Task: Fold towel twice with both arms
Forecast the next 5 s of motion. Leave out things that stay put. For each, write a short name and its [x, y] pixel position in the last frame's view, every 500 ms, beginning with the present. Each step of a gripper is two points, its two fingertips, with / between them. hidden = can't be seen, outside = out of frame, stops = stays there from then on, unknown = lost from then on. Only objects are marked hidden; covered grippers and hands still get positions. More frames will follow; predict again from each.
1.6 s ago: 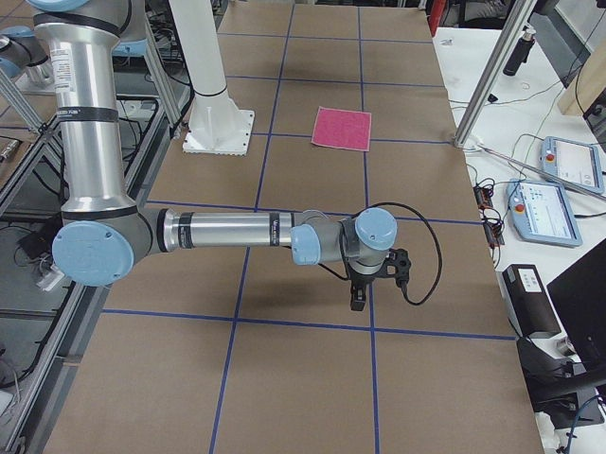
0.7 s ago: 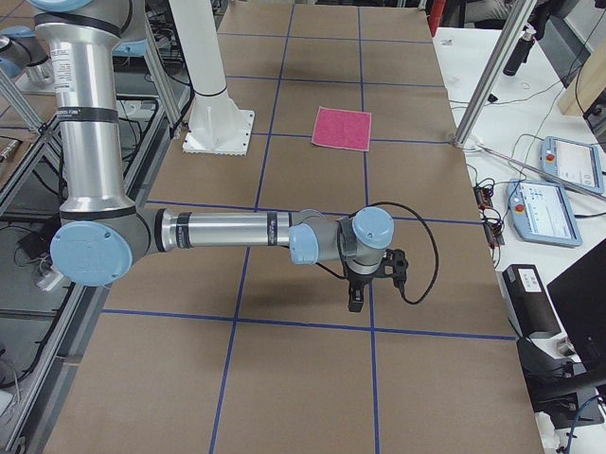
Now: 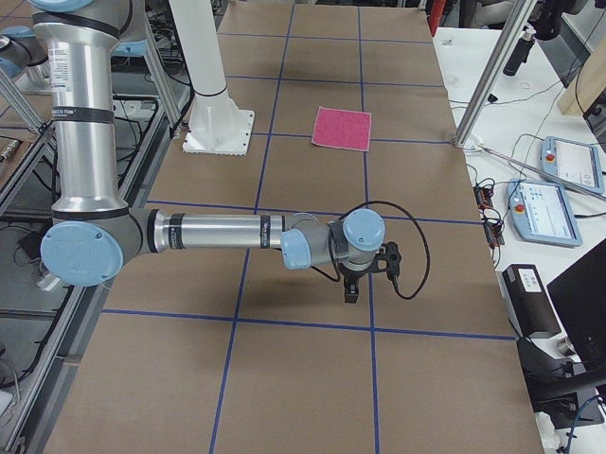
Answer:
robot's right gripper: [349, 265]/[349, 296] [348, 241]/[345, 270] [348, 181]/[341, 207] [343, 132]/[331, 151] [328, 119]/[314, 135] [329, 121]/[313, 134] [325, 128]/[310, 139] [324, 131]/[311, 141] [322, 135]/[310, 143] [318, 139]/[314, 142] [316, 141]/[316, 141]

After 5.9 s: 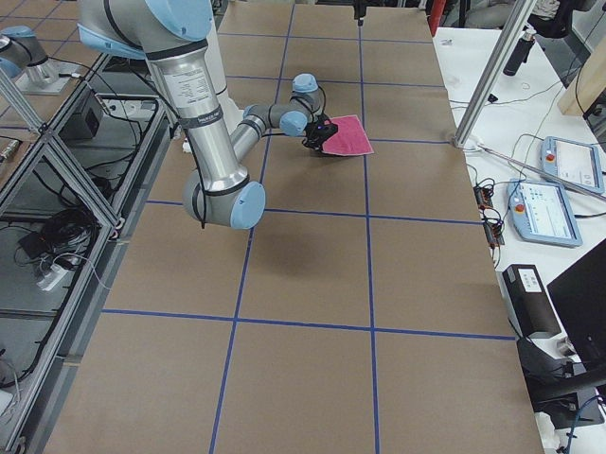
pink and grey towel: [341, 136] [337, 138] [333, 141] stops
robot's left gripper: [356, 21]/[360, 27] [354, 37]/[360, 42] [348, 57]/[356, 63] [332, 81]/[342, 86] [311, 102]/[321, 107] [298, 111]/[307, 117] [296, 115]/[303, 120] [297, 119]/[303, 125] [300, 124]/[301, 125] [301, 122]/[301, 122] [309, 119]/[309, 119]
robot's right gripper: [321, 151]/[321, 151] [320, 156]/[320, 156] [306, 148]/[306, 148] [300, 147]/[299, 147] [299, 149]/[299, 149] [298, 152]/[298, 152] [298, 153]/[298, 153] [298, 153]/[298, 153] [298, 153]/[298, 153] [298, 153]/[298, 153] [304, 151]/[304, 151]

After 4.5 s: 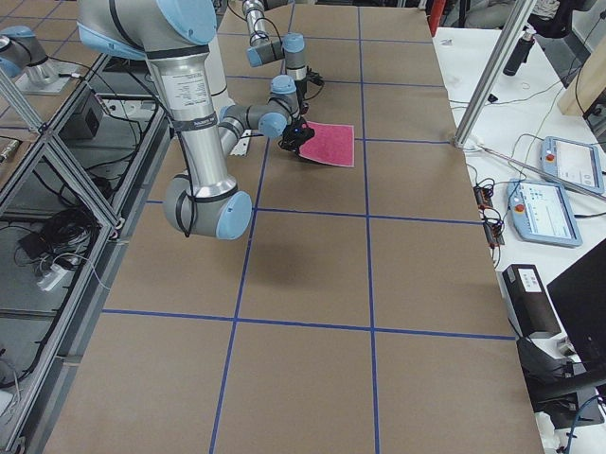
pink and grey towel: [328, 143] [331, 144] [334, 144] [337, 144] [339, 144] stops
robot's left gripper: [301, 122]/[301, 122] [309, 119]/[310, 119] [329, 116]/[329, 116] [341, 118]/[341, 118] [346, 119]/[346, 119] [347, 119]/[347, 119] [349, 119]/[349, 119] [350, 118]/[350, 119] [349, 117]/[352, 118] [347, 111]/[359, 115] [349, 107]/[362, 111]
robot's right gripper: [298, 153]/[298, 153] [304, 151]/[304, 151] [317, 151]/[317, 151] [331, 153]/[331, 153] [342, 153]/[342, 153] [347, 153]/[346, 154] [349, 153]/[349, 153] [352, 152]/[352, 152] [353, 152]/[352, 153] [361, 145]/[345, 153] [350, 143]/[330, 153]

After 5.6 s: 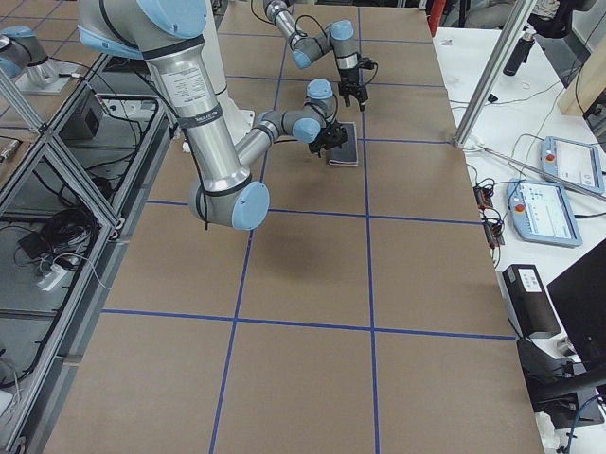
pink and grey towel: [344, 144] [344, 144] [344, 144] [342, 143] [339, 143] [335, 142] [328, 141] [320, 139] [311, 138] [306, 136] [305, 136]
robot's left gripper: [349, 106]/[363, 110] [349, 107]/[362, 111] [349, 107]/[362, 111] [350, 106]/[363, 110] [350, 106]/[363, 109] [350, 102]/[363, 104] [347, 99]/[360, 101] [346, 98]/[359, 100] [345, 96]/[358, 98] stops
robot's right gripper: [339, 148]/[321, 156] [341, 154]/[325, 160] [340, 157]/[326, 162] [333, 160]/[332, 160] [332, 156]/[332, 156] [317, 147]/[316, 147] [299, 140]/[299, 140] [291, 134]/[290, 134] [285, 131]/[285, 131] [283, 127]/[282, 127] [292, 122]/[278, 126]

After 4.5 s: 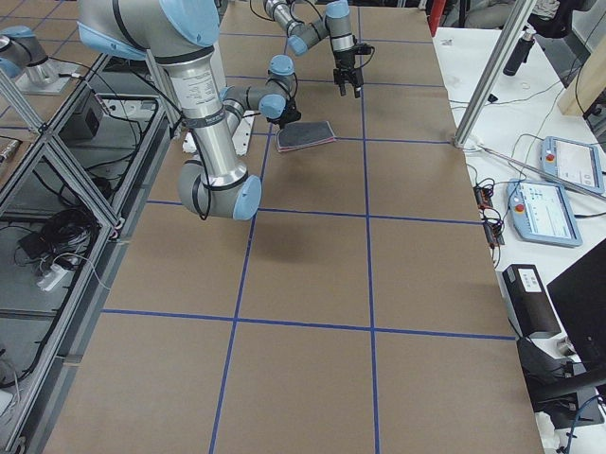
robot's left gripper: [345, 96]/[358, 98] [341, 93]/[354, 95] [336, 94]/[348, 96] [328, 102]/[339, 106] [325, 111]/[335, 114] [323, 118]/[329, 121] [322, 121]/[327, 123] [324, 122]/[325, 123] [326, 122]/[326, 122] [338, 120]/[338, 120] [354, 121]/[355, 121]
robot's right gripper: [283, 127]/[282, 127] [292, 122]/[278, 126] [324, 125]/[303, 133] [350, 139]/[331, 151] [358, 147]/[340, 159] [359, 149]/[340, 161] [359, 150]/[340, 162] [359, 152]/[341, 164] stops

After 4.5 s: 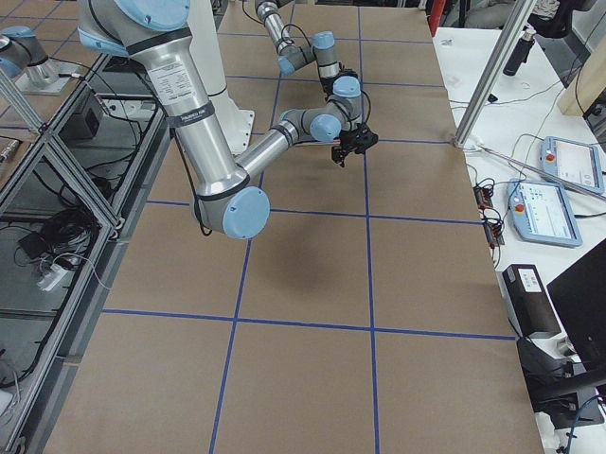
robot's left gripper: [338, 120]/[338, 120] [355, 121]/[355, 121] [359, 114]/[364, 116] [339, 102]/[348, 105] [318, 112]/[325, 114] [308, 119]/[313, 121] [308, 120]/[311, 122] [309, 121]/[309, 121] [309, 118]/[309, 118] [329, 113]/[329, 113] [357, 114]/[357, 114]
robot's right gripper: [362, 154]/[343, 166] [363, 155]/[344, 166] [364, 155]/[345, 167] [364, 161]/[346, 174] [361, 166]/[345, 180] [360, 165]/[344, 180] stops

